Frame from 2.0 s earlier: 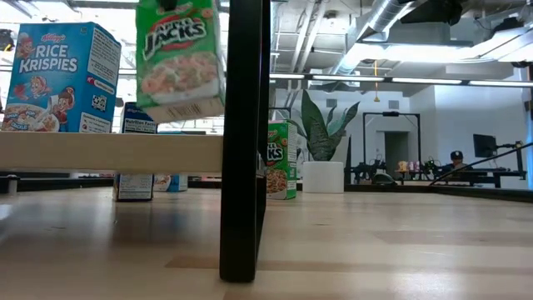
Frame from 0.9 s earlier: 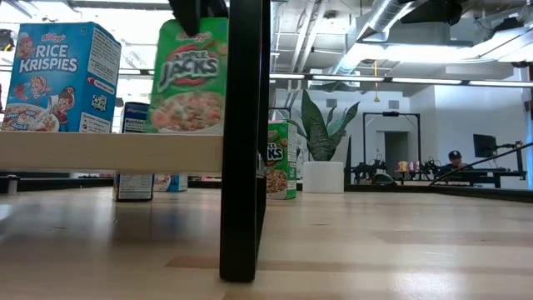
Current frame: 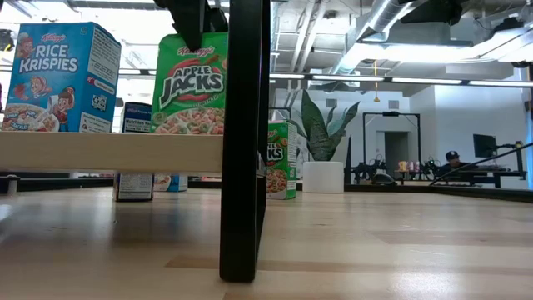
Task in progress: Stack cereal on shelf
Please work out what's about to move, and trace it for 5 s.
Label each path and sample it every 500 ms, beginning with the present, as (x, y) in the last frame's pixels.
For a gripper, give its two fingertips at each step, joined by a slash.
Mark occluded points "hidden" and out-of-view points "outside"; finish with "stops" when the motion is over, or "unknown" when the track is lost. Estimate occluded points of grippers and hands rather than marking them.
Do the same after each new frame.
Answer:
robot's left gripper: (214, 68)/(204, 56) (214, 68)/(196, 45) (207, 42)/(190, 16) (203, 23)/(195, 8) (214, 46)/(213, 39) (268, 72)/(265, 69) (276, 95)/(277, 89) (279, 107)/(284, 104) (278, 121)/(281, 119) (276, 134)/(278, 134) (274, 132)/(276, 134)

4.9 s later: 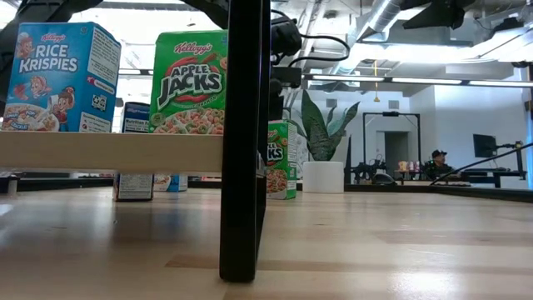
robot's left gripper: (275, 132)/(276, 134) (273, 132)/(275, 133) (271, 102)/(277, 101) (278, 98)/(283, 95) (277, 106)/(283, 102) (276, 117)/(281, 114) (279, 116)/(285, 114) (276, 127)/(281, 126) (276, 123)/(281, 121) (276, 119)/(280, 117) (273, 121)/(275, 117)
robot's right gripper: (399, 11)/(403, 29) (399, 11)/(403, 29) (399, 11)/(404, 29) (402, 17)/(406, 34) (402, 17)/(406, 34) (403, 18)/(407, 35) (404, 21)/(409, 38) (405, 21)/(409, 38) (405, 21)/(409, 38) (399, 22)/(404, 38) (333, 50)/(341, 61)

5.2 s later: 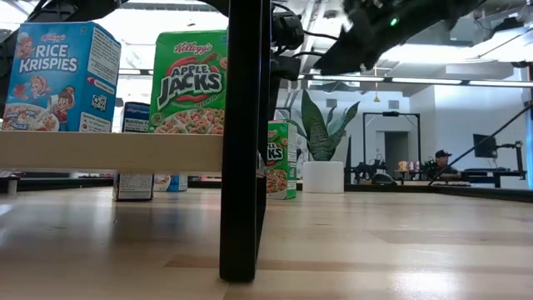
robot's left gripper: (271, 121)/(272, 117) (267, 123)/(267, 117) (270, 99)/(271, 86) (280, 70)/(282, 29) (293, 67)/(294, 30) (311, 61)/(314, 26) (319, 61)/(330, 37) (325, 57)/(339, 34) (319, 67)/(333, 43) (318, 68)/(332, 45) (322, 65)/(335, 42)
robot's right gripper: (313, 71)/(321, 77) (292, 107)/(300, 110) (291, 71)/(298, 78) (311, 46)/(314, 57) (324, 39)/(329, 52) (327, 24)/(325, 44) (328, 18)/(323, 42) outside/(320, 20) outside/(326, 9) outside/(323, 18) outside/(324, 25)

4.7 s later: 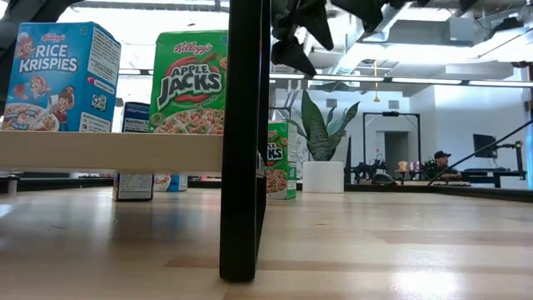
robot's left gripper: (317, 69)/(330, 47) (324, 63)/(337, 40) (323, 63)/(338, 41) (305, 74)/(318, 57) (279, 91)/(282, 83) (284, 106)/(284, 99) (281, 121)/(280, 118) (278, 127)/(278, 126) (278, 132)/(278, 129) (277, 139)/(276, 136) (275, 138)/(276, 136)
robot's right gripper: outside/(330, 7) outside/(323, 25) outside/(325, 16) outside/(328, 24) outside/(360, 14) (362, 4)/(358, 29) (360, 11)/(357, 35) (360, 12)/(358, 36) (360, 15)/(358, 38) stops

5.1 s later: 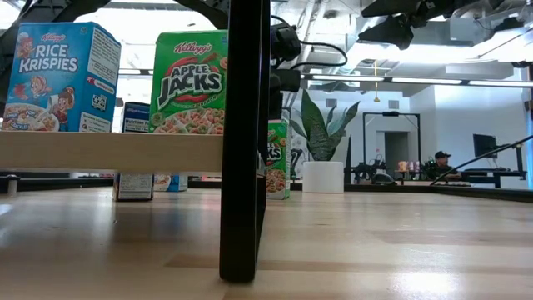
robot's left gripper: (277, 134)/(279, 132) (278, 97)/(283, 91) (235, 41)/(249, 28) outside outside outside outside outside outside outside outside
robot's right gripper: (360, 17)/(358, 40) (360, 17)/(359, 40) (362, 19)/(360, 42) (364, 15)/(360, 40) (369, 11)/(363, 39) (370, 13)/(363, 40) (350, 32)/(351, 56) (326, 40)/(331, 63) stops

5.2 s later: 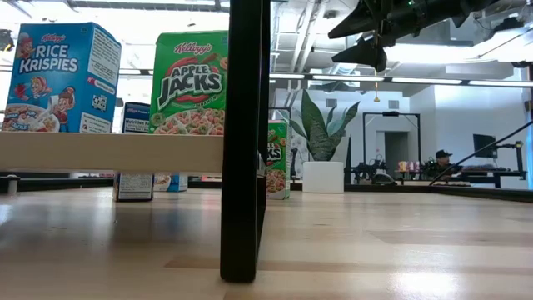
robot's right gripper: (327, 38)/(332, 62) (327, 38)/(332, 62) (327, 36)/(331, 61) (328, 35)/(331, 60) (328, 35)/(331, 60) (328, 35)/(331, 60) (329, 31)/(330, 57) (331, 26)/(330, 54) (332, 24)/(329, 52) (333, 20)/(329, 49) (334, 19)/(329, 48)

